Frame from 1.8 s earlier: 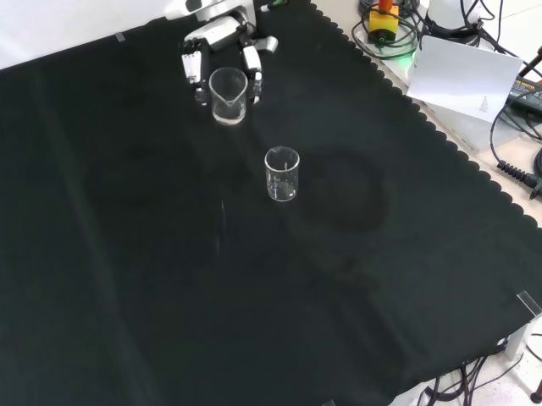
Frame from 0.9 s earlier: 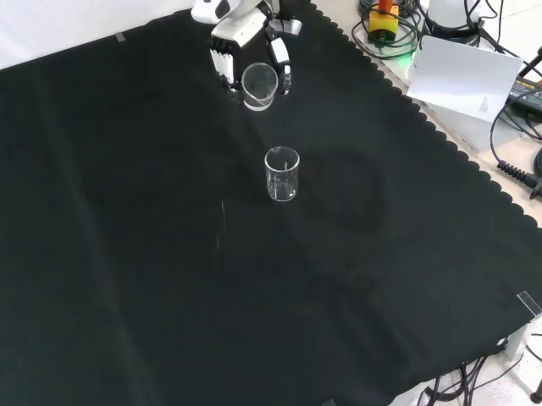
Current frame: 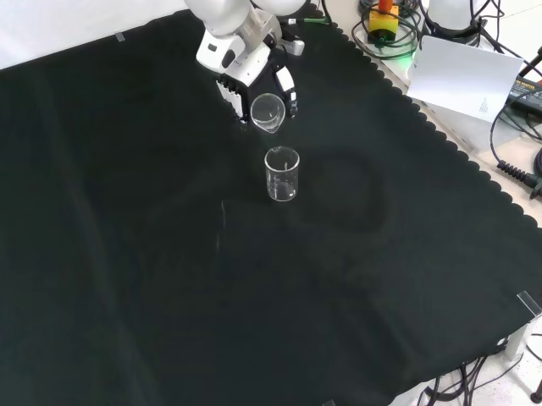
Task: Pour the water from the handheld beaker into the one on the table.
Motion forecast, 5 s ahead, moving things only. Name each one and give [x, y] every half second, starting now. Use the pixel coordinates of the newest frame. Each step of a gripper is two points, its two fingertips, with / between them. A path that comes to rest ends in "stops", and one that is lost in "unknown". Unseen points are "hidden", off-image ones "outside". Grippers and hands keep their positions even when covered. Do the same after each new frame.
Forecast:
clear spouted beaker: [268, 112] [270, 115] [272, 118] [274, 121] [277, 124] [278, 125] [280, 126] [281, 127] [286, 132] [285, 130] [276, 123]
robot gripper: [244, 127]/[293, 116] [247, 131]/[296, 118] [250, 135]/[298, 120] [253, 139]/[301, 123] [256, 142]/[303, 126] [257, 143]/[305, 126] [259, 144]/[307, 127] [260, 145]/[307, 127] [266, 150]/[312, 131] [264, 148]/[311, 130] [254, 140]/[303, 123]

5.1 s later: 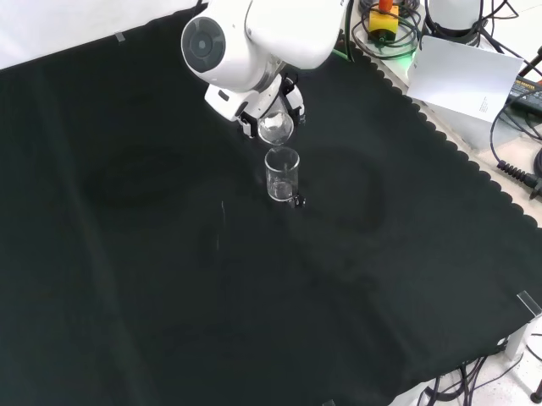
clear spouted beaker: [274, 121] [279, 125] [282, 129] [284, 129] [291, 134] [286, 129] [290, 133] [290, 132] [290, 132] [288, 130] [284, 128]
robot gripper: [252, 138]/[301, 122] [257, 142]/[306, 126] [260, 147]/[309, 129] [262, 148]/[311, 129] [270, 153]/[318, 134] [265, 149]/[313, 129] [269, 152]/[318, 133] [269, 151]/[318, 132] [269, 151]/[318, 132] [267, 149]/[315, 130] [263, 146]/[311, 128]

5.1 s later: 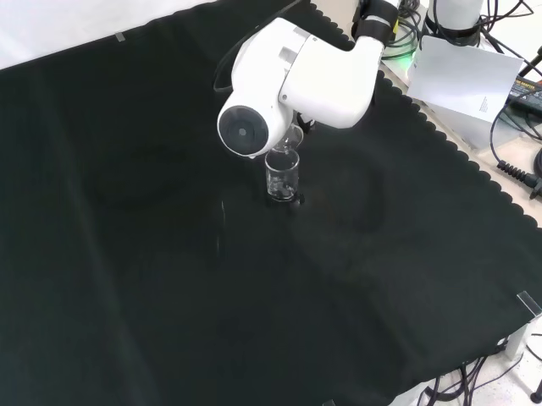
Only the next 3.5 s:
clear spouted beaker: [284, 128] [285, 129] [283, 128] [282, 127] [285, 129] [287, 130] [284, 128] [274, 119]
robot gripper: [263, 145]/[311, 128] [264, 146]/[311, 129] [262, 143]/[309, 127] [261, 142]/[308, 126] [264, 144]/[310, 128] [266, 146]/[312, 130] [263, 144]/[310, 128] [252, 134]/[301, 119]

